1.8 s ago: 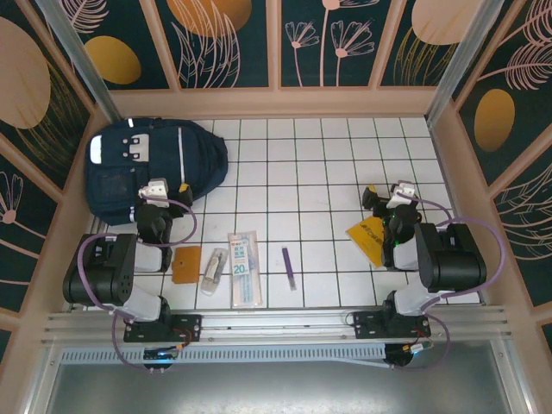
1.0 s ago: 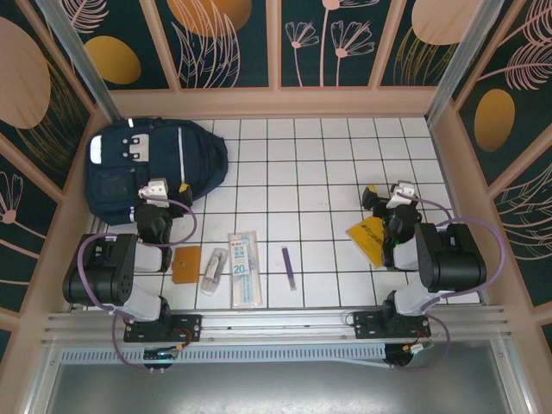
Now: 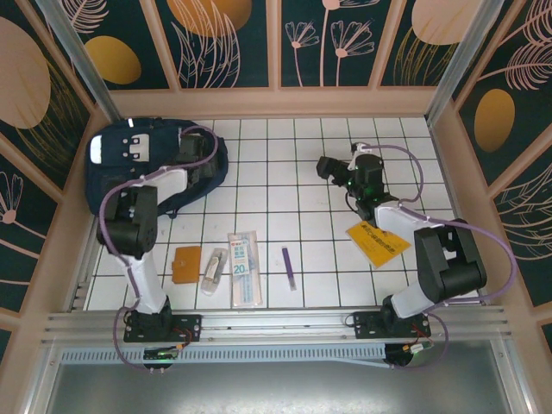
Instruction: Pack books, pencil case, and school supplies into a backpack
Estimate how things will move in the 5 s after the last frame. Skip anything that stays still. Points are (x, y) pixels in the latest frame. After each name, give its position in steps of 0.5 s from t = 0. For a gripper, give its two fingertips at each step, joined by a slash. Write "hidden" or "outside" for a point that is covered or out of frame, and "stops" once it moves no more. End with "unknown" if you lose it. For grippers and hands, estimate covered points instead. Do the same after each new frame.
navy blue backpack: (152, 169) (164, 166) (196, 166) (233, 166) (249, 159) (250, 161) (250, 161) (247, 157) (246, 156) (242, 158) (244, 166)
left gripper: (204, 154)/(212, 171) (211, 161)/(215, 166) (232, 164)/(235, 167) (255, 166)/(259, 169) (257, 156)/(259, 159) (260, 162)/(266, 170) (272, 175)/(278, 183) (261, 177)/(265, 181) (268, 179)/(271, 182) (262, 177)/(266, 181) (258, 171)/(260, 173)
right gripper: (321, 161)/(339, 160) (312, 166)/(322, 170) (308, 170)/(314, 175) (304, 175)/(307, 180) (295, 186)/(296, 191) (300, 185)/(302, 192) (323, 170)/(326, 177) (316, 177)/(327, 171) (312, 180)/(324, 171) (314, 178)/(325, 169) (307, 185)/(315, 175)

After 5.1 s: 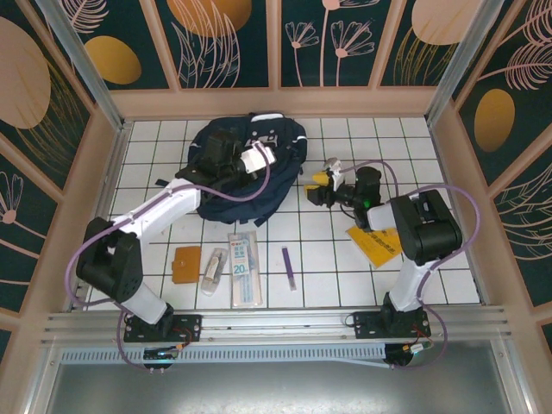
navy blue backpack: (245, 167) (248, 169) (254, 172) (258, 174) (258, 175) (260, 175) (261, 174) (262, 171) (264, 165) (267, 161) (271, 158)
left gripper: (257, 169)/(260, 172) (254, 162)/(256, 165) (258, 162)/(259, 165) (260, 162)/(261, 165) (260, 162)/(262, 165) (261, 158)/(263, 160) (263, 155)/(265, 158) (265, 154)/(267, 156) (268, 159)/(270, 164) (273, 172)/(275, 183) (278, 185)/(280, 202)
right gripper: (304, 187)/(312, 177) (298, 178)/(305, 168) (303, 181)/(309, 171) (307, 184)/(313, 173) (311, 186)/(318, 174) (313, 186)/(320, 174) (311, 187)/(317, 180) (296, 193)/(300, 187) (278, 192)/(283, 184) (291, 173)/(296, 163) (303, 154)/(309, 141)

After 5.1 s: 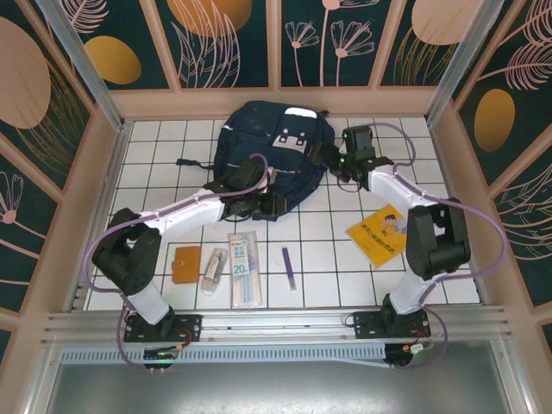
left gripper: (283, 198)/(285, 210) (275, 200)/(277, 205) (271, 196)/(272, 200) (270, 197)/(272, 201) (273, 193)/(275, 197) (274, 192)/(276, 196) (268, 198)/(270, 201) (271, 190)/(273, 194) (273, 191)/(274, 196) (275, 194)/(275, 201) (277, 198)/(275, 205)
right gripper: (309, 158)/(315, 147) (297, 197)/(288, 184) (297, 195)/(286, 180) (294, 202)/(283, 186) (288, 190)/(285, 185) (285, 180)/(283, 177) (281, 177)/(279, 173) (293, 168)/(291, 165) (292, 176)/(292, 168) (288, 188)/(290, 175) (283, 200)/(289, 181)

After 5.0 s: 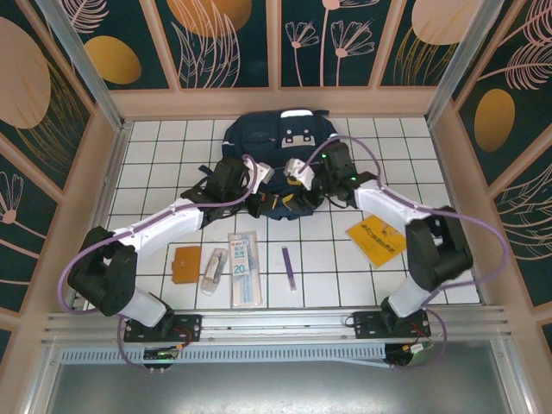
navy blue backpack: (280, 163) (280, 167) (281, 171) (283, 174) (284, 182) (285, 178) (287, 174) (292, 167) (289, 166) (287, 161) (287, 161)
yellow book: (387, 234) (387, 234) (387, 234) (387, 234) (387, 234) (387, 234) (387, 234) (387, 234) (365, 221) (356, 218) (356, 218)
left gripper: (277, 198)/(275, 205) (247, 194)/(247, 199) (224, 189)/(224, 193) (227, 178)/(228, 181) (242, 162)/(243, 165) (257, 178)/(259, 181) (273, 193)/(275, 197) (278, 157)/(280, 160) (277, 158)/(279, 160) (294, 153)/(305, 166) (329, 179)/(335, 193)
right gripper: (283, 200)/(289, 181) (287, 203)/(289, 193) (291, 207)/(290, 203) (294, 210)/(293, 206) (299, 207)/(299, 203) (326, 197)/(329, 190) (353, 187)/(359, 178) (376, 197)/(387, 221) (352, 210)/(366, 223) (371, 196)/(379, 211) (377, 209)/(383, 220)

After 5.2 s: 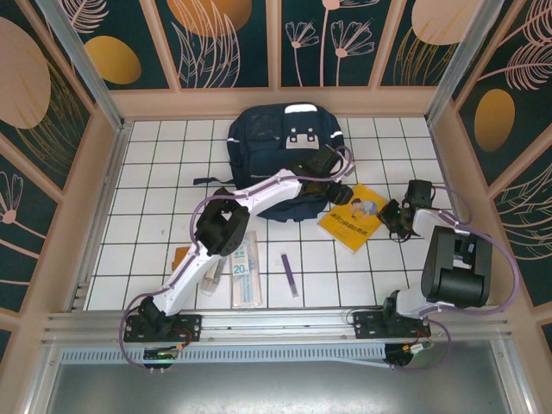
left gripper: (342, 190)/(347, 204) (339, 192)/(342, 206) (336, 194)/(338, 209) (332, 197)/(334, 211) (334, 199)/(332, 213) (336, 202)/(329, 215) (332, 201)/(323, 214) (328, 200)/(319, 213) (330, 200)/(321, 213) (331, 200)/(322, 213) (336, 203)/(326, 215)
right gripper: (379, 214)/(385, 223) (379, 215)/(385, 224) (379, 216)/(385, 225) (379, 216)/(386, 226) (374, 220)/(383, 232) (369, 224)/(381, 237) (367, 228)/(376, 238) (365, 229)/(373, 237) (364, 227)/(373, 237) stops

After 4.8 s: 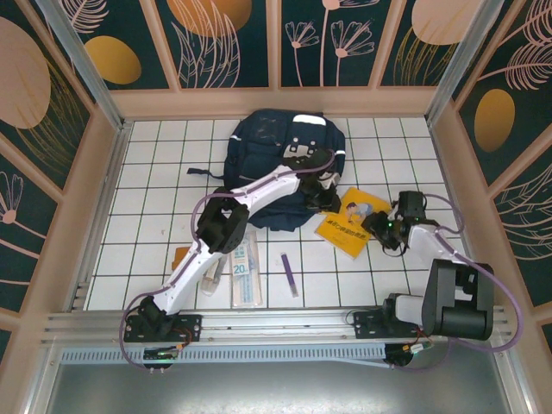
yellow book: (353, 223) (353, 222) (350, 219) (348, 215) (351, 206) (354, 197) (344, 175) (333, 154) (320, 144) (319, 146) (337, 145)
left gripper: (332, 200)/(323, 213) (338, 205)/(327, 217) (329, 202)/(320, 214) (327, 199)/(317, 211) (330, 191)/(326, 199) (333, 183)/(334, 187) (322, 167)/(323, 171) (312, 151)/(313, 155) (298, 145)/(298, 151) (281, 160)/(274, 178) (269, 185)/(259, 203)
right gripper: (363, 224)/(373, 236) (367, 224)/(375, 235) (367, 225)/(374, 233) (365, 222)/(371, 230) (362, 214)/(366, 220) (359, 205)/(361, 210) (347, 190)/(349, 193) (335, 174)/(337, 177) (326, 166)/(335, 179) (326, 161)/(329, 166) (340, 159)/(342, 162)

